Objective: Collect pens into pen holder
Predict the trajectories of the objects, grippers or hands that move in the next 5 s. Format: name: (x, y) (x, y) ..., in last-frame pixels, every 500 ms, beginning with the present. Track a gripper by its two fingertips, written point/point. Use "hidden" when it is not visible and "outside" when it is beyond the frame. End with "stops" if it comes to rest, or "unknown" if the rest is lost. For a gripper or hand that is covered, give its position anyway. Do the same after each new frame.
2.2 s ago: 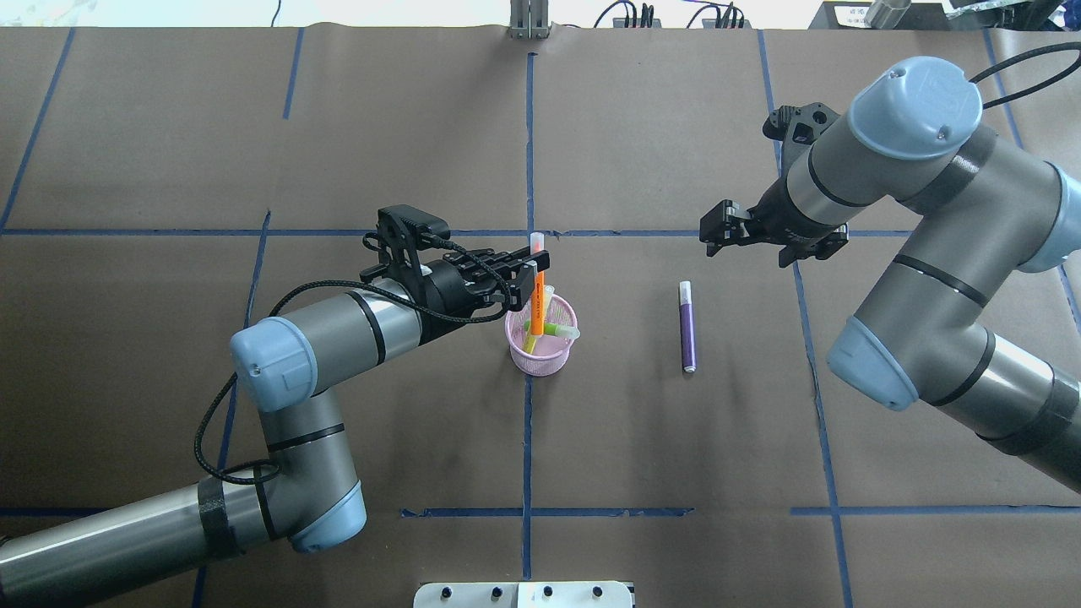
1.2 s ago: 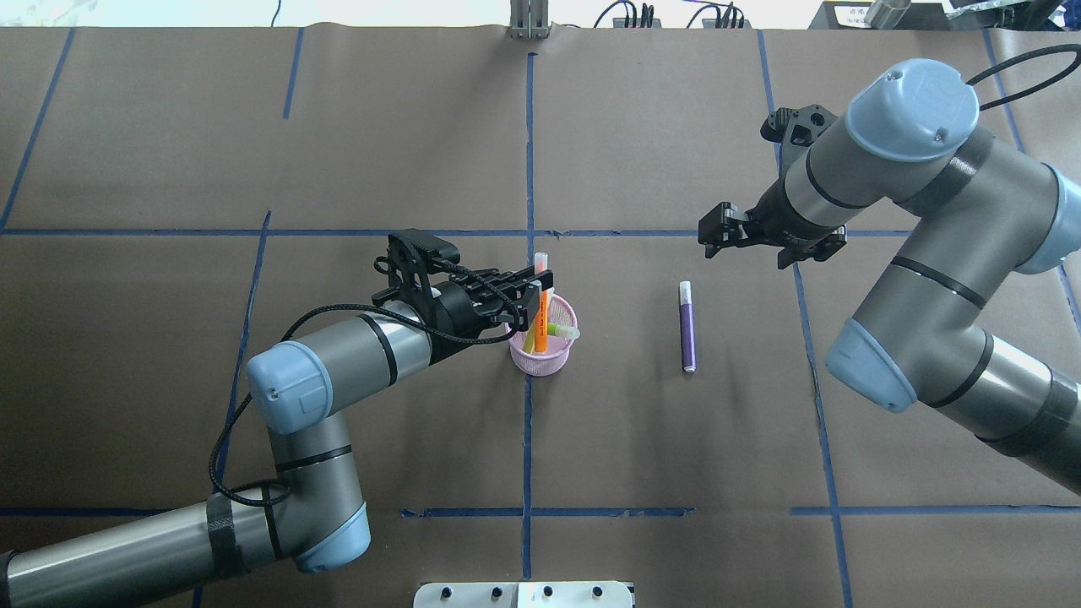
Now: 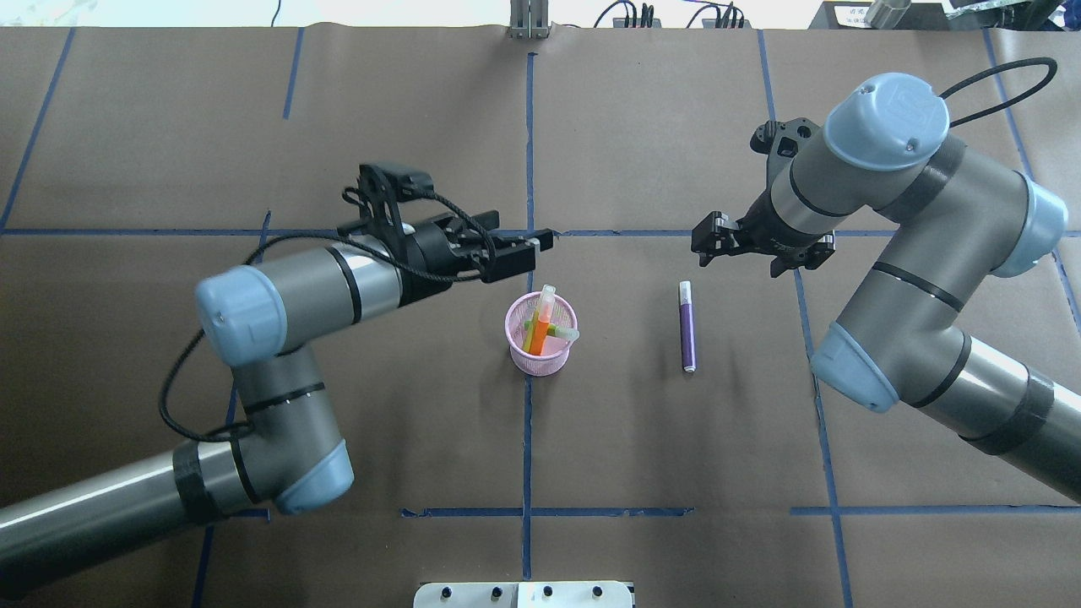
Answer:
purple highlighter pen: (687, 326) (687, 326) (687, 326) (687, 326) (687, 326) (687, 326) (687, 326) (687, 326) (686, 324) (663, 288) (634, 258)
robot's left gripper: (494, 211)/(544, 228) (392, 153)/(444, 161) (287, 140)/(344, 143) (270, 139)/(328, 142) (266, 138)/(325, 140) (265, 138)/(324, 140) (265, 139)/(324, 141) (266, 139)/(324, 141) (266, 139)/(324, 141) (263, 140)/(322, 142) (231, 162)/(293, 165)
robot's right gripper: (704, 261)/(768, 271) (687, 278)/(750, 286) (667, 301)/(728, 304) (661, 306)/(721, 305) (660, 306)/(708, 306) (664, 306)/(706, 306) (667, 304)/(702, 304) (671, 304)/(698, 304) (675, 303)/(686, 303) (665, 283)/(676, 283) (629, 216)/(641, 215)

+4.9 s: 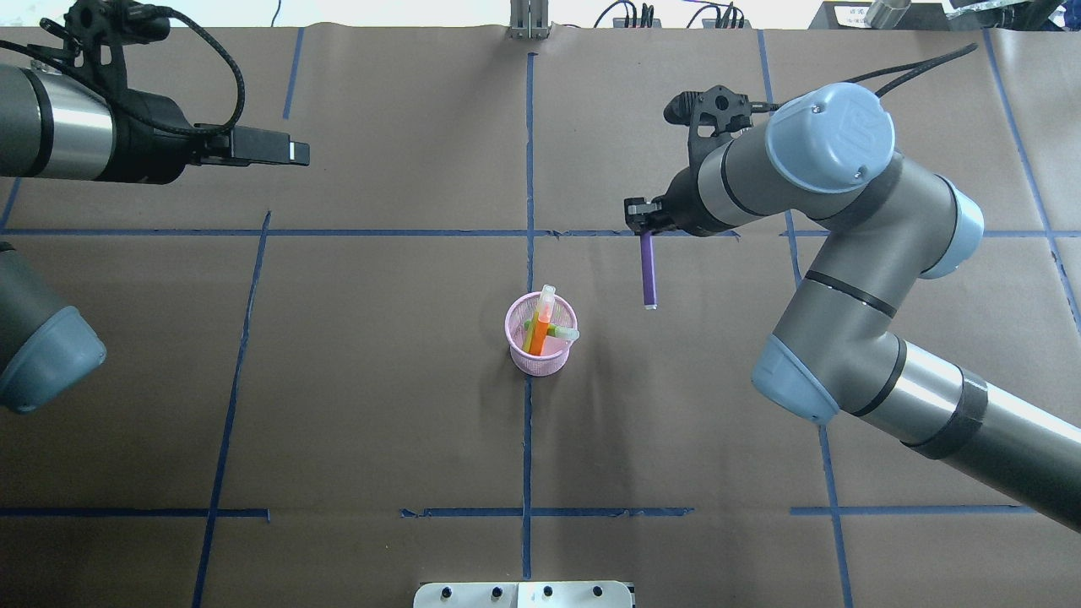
purple highlighter pen: (647, 262) (603, 249) (560, 237) (523, 248) (515, 287) (517, 296) (522, 297) (525, 305) (525, 311) stops
robot's left gripper: (245, 155)/(304, 156) (189, 179)/(256, 189) (143, 178)/(213, 196) (131, 178)/(202, 196) (115, 190)/(187, 207) (112, 193)/(184, 210) (112, 194)/(183, 211) (112, 194)/(183, 211) (113, 195)/(184, 211) (112, 193)/(183, 210) (48, 166)/(122, 184)
robot's right gripper: (643, 237)/(655, 237) (598, 181)/(610, 180) (557, 153)/(569, 151) (518, 208)/(531, 204) (503, 264)/(515, 259) (506, 272)/(518, 266) (513, 268)/(525, 262) (516, 277)/(528, 272) (512, 287)/(526, 281) (494, 292)/(543, 268) (507, 272)/(571, 236)

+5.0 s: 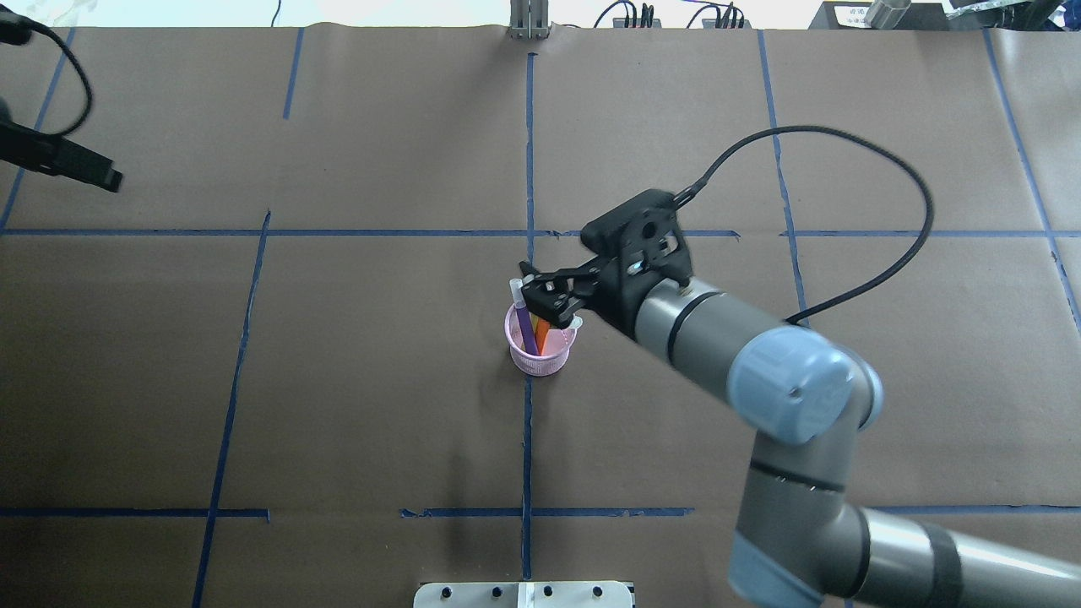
robot's left gripper: (44, 164)/(117, 183) outside outside outside outside outside outside outside outside stops
robot's right gripper: (509, 271)/(573, 235) (641, 223)/(699, 193) (837, 178)/(901, 157) (993, 166)/(1056, 163) (1078, 180)/outside outside outside outside outside outside outside

